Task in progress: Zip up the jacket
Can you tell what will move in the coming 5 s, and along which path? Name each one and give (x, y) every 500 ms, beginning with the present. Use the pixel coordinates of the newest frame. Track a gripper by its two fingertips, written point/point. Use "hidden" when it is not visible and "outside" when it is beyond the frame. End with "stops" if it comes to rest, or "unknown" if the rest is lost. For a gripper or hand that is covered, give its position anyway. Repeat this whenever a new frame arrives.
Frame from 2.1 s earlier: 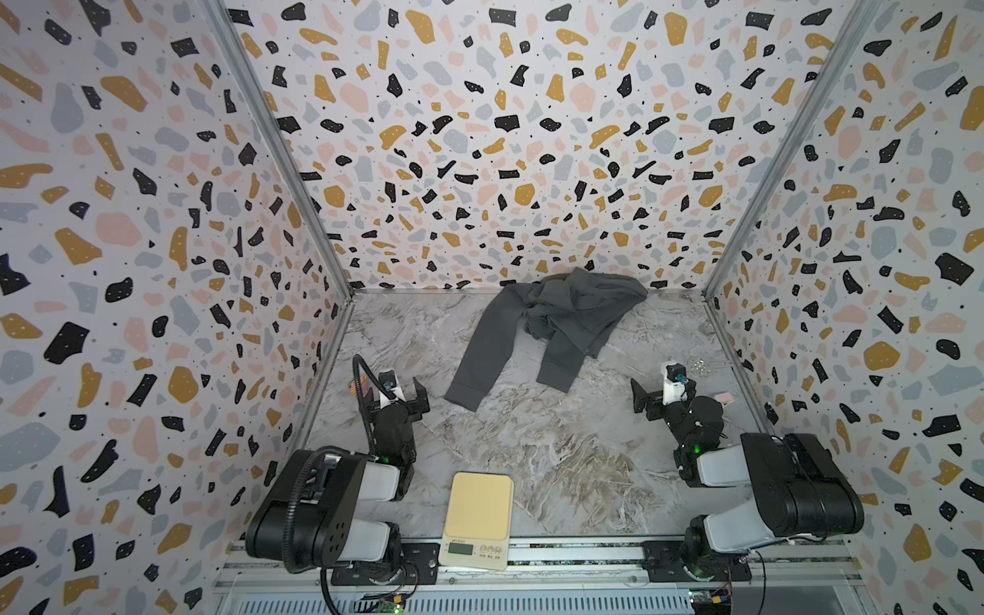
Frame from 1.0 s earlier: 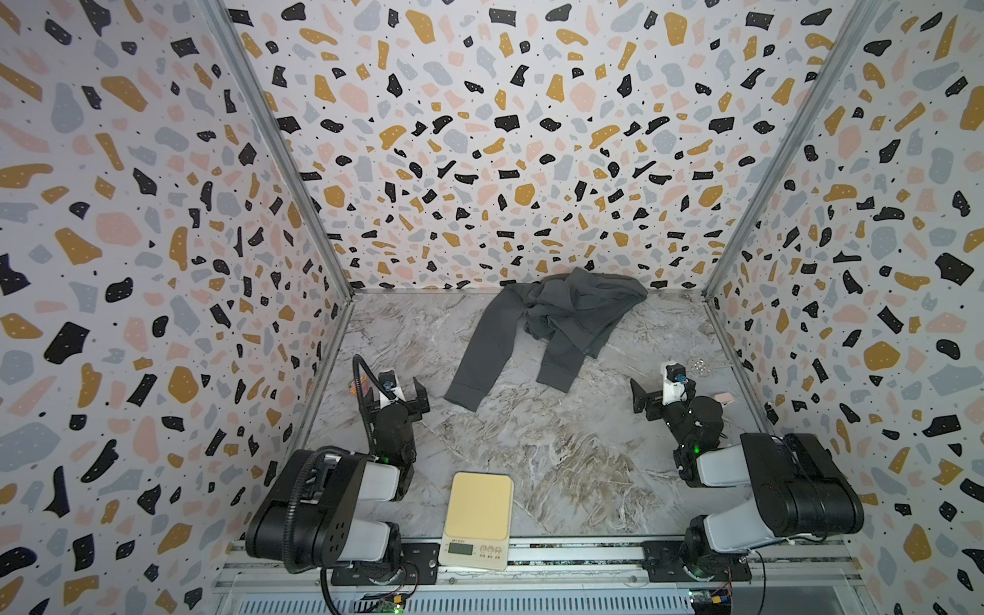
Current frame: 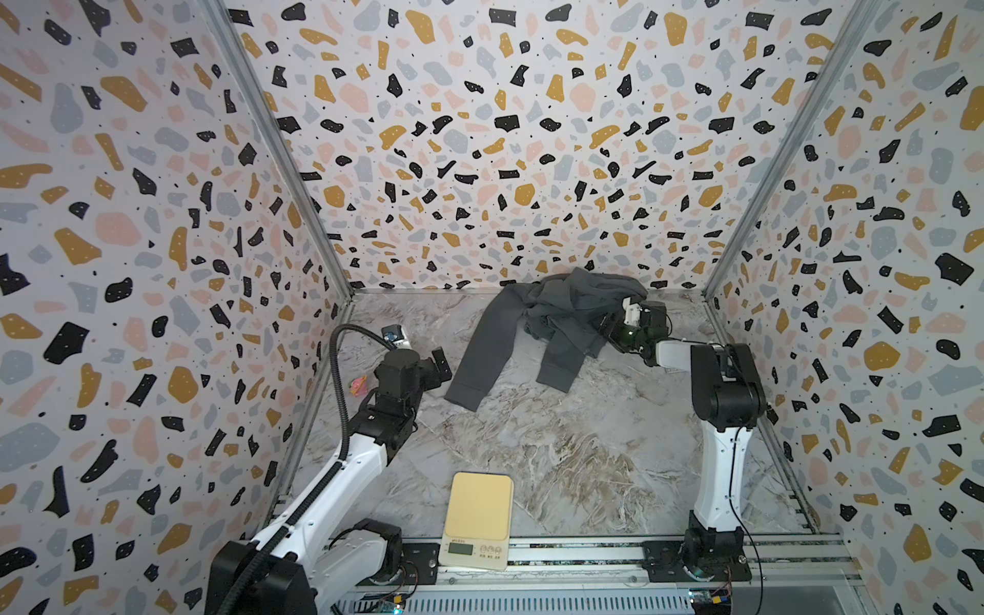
dark grey jacket: (549, 324) (532, 341) (529, 405) (526, 410) (526, 399) (539, 383) stops
left gripper: (421, 352)/(441, 347) (483, 360)/(498, 366) (507, 357)/(518, 368) (487, 365)/(499, 373) (477, 376)/(489, 387) (481, 383)/(492, 397) (494, 388)/(501, 404) (500, 394)/(503, 411) (498, 409)/(496, 424) stops
right gripper: (603, 327)/(610, 318) (581, 362)/(586, 355) (579, 418)/(582, 409) (530, 390)/(534, 381) (520, 334)/(527, 327) (569, 289)/(574, 282) (595, 361)/(598, 348) (594, 426)/(598, 414) (591, 424)/(595, 416) (618, 412)/(619, 403) (583, 402)/(585, 392)

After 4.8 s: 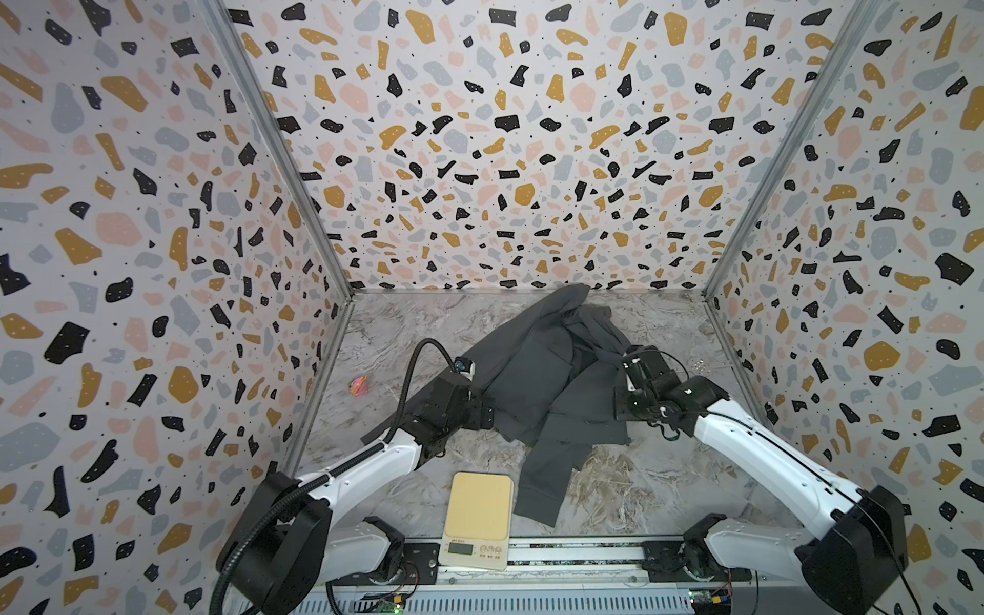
left gripper: (494, 411)/(492, 426) (497, 408)/(498, 426) (525, 412)/(521, 429) (546, 412)/(541, 426) (567, 412)/(561, 423) (559, 410)/(554, 420) (548, 404)/(545, 414) (549, 404)/(546, 414) (555, 412)/(552, 421) (569, 434)/(563, 443) (583, 443)/(577, 454)
right gripper: (615, 409)/(617, 400) (536, 391)/(538, 379) (540, 380)/(544, 369) (573, 398)/(576, 386) (606, 415)/(607, 403) (602, 422)/(603, 410) (596, 426)/(598, 414) (564, 437)/(569, 427) (574, 438)/(577, 431) (597, 443)/(600, 435) (617, 441)/(618, 434)

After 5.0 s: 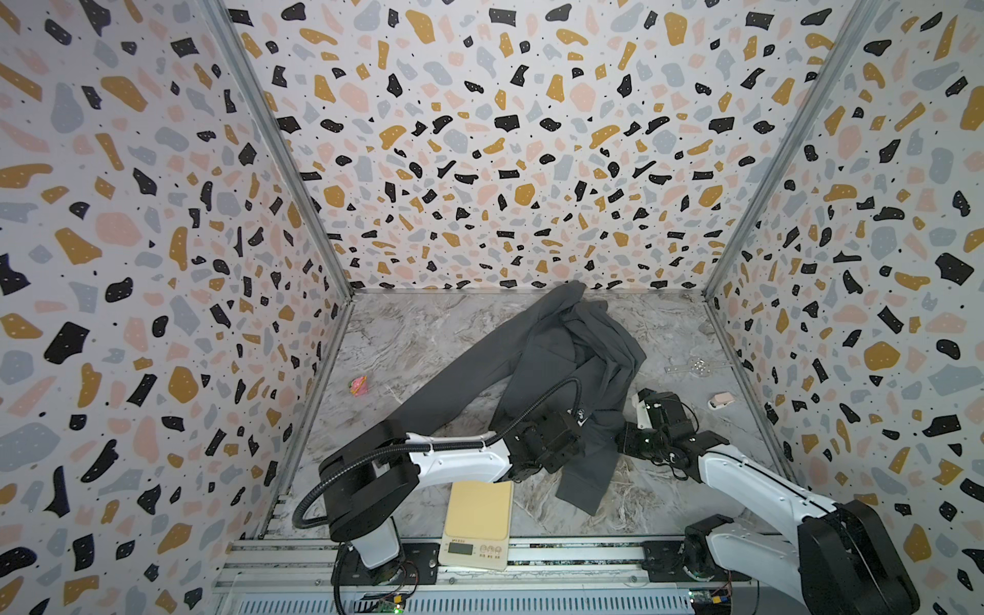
left gripper: (583, 443)/(577, 454) (593, 446)/(587, 455) (580, 441)/(573, 450) (576, 431)/(571, 440) (571, 421)/(568, 429) (569, 417)/(566, 425) (572, 435)/(567, 444) (575, 436)/(569, 447) (576, 435)/(570, 446) (573, 408)/(570, 415) (570, 394)/(570, 400)
right gripper: (617, 441)/(618, 434) (619, 442)/(621, 434) (623, 444)/(624, 437) (609, 429)/(611, 422) (595, 414)/(598, 407) (577, 400)/(580, 393) (577, 400)/(580, 392) (579, 401)/(582, 393) (585, 399)/(588, 391) (588, 414)/(590, 408) (588, 437)/(589, 430)

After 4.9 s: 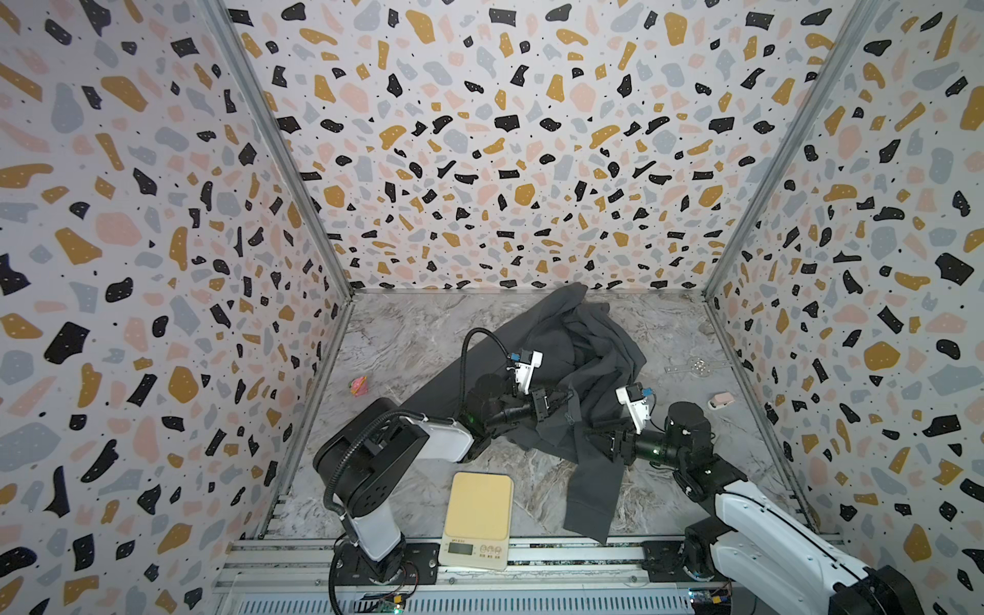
left gripper: (570, 394)/(570, 400) (570, 396)/(570, 403) (570, 397)/(570, 403) (570, 400)/(570, 406) (562, 404)/(562, 411) (520, 409)/(520, 422) (502, 411)/(502, 425) (498, 391)/(498, 406) (543, 401)/(542, 415) (540, 414)/(538, 429) (489, 419)/(488, 436)
right gripper: (589, 438)/(590, 430) (580, 431)/(582, 423) (573, 426)/(575, 420) (569, 424)/(571, 419) (567, 423)/(569, 418) (574, 424)/(576, 418) (581, 424)/(582, 418) (599, 420)/(601, 414) (612, 420)/(614, 414) stops

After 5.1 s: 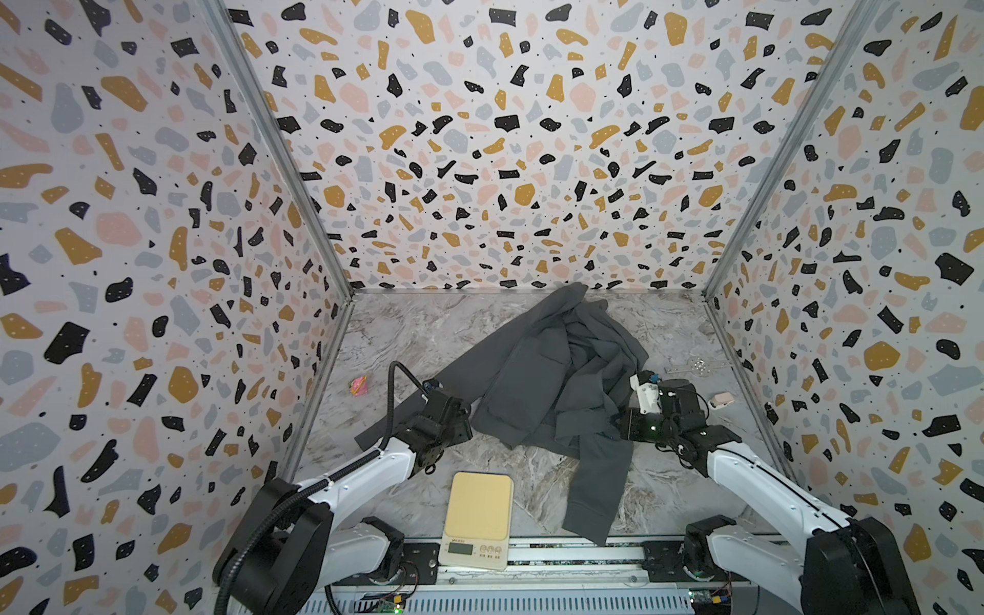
left gripper: (469, 420)/(469, 437) (477, 415)/(477, 430) (483, 415)/(483, 429) (495, 420)/(494, 430) (506, 424)/(504, 433) (505, 407)/(505, 421) (507, 402)/(506, 413) (515, 407)/(514, 416) (520, 410)/(519, 419) (521, 414)/(521, 423) (522, 424)/(524, 433)
right gripper: (615, 421)/(617, 415) (615, 418)/(617, 412) (615, 418)/(617, 412) (615, 418)/(617, 412) (610, 418)/(612, 412) (581, 426)/(583, 419) (560, 428)/(563, 422) (550, 431)/(553, 425) (548, 428)/(551, 422) (550, 424)/(553, 417) (555, 419)/(559, 413)

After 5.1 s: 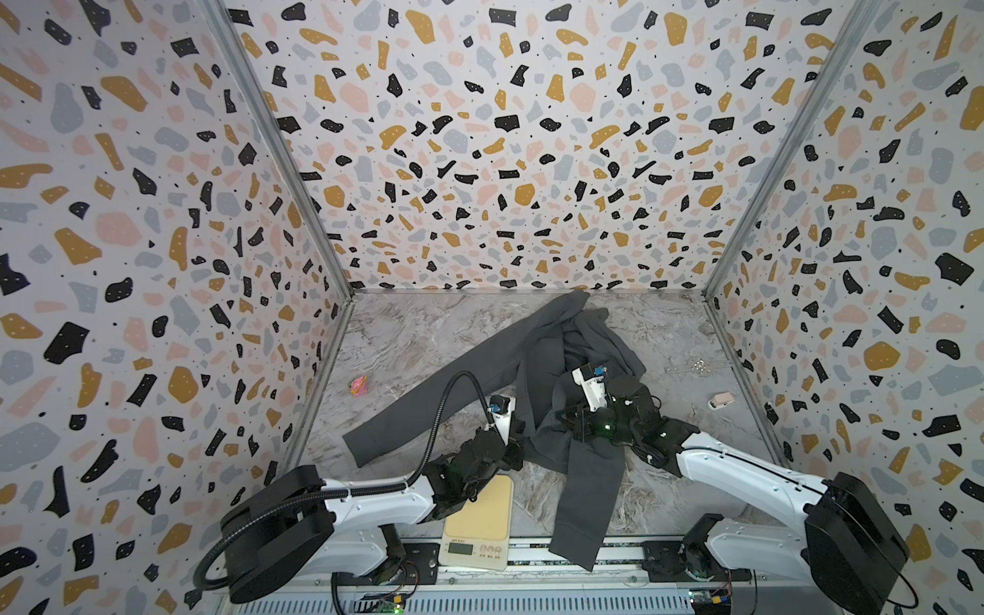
left gripper: (523, 426)/(524, 435) (533, 441)/(533, 450) (539, 449)/(536, 459) (541, 448)/(537, 457) (548, 453)/(544, 462) (550, 449)/(546, 458) (550, 450)/(546, 460) (545, 453)/(542, 463) (540, 432)/(538, 440) (541, 421)/(542, 428) (541, 417)/(543, 423)
right gripper: (557, 418)/(560, 412) (567, 428)/(570, 422) (573, 434)/(577, 428) (570, 437)/(573, 431) (559, 444)/(562, 438) (555, 446)/(558, 440) (555, 446)/(558, 440) (555, 443)/(558, 437) (572, 426)/(575, 419) (572, 430)/(575, 424) (563, 434)/(566, 427)

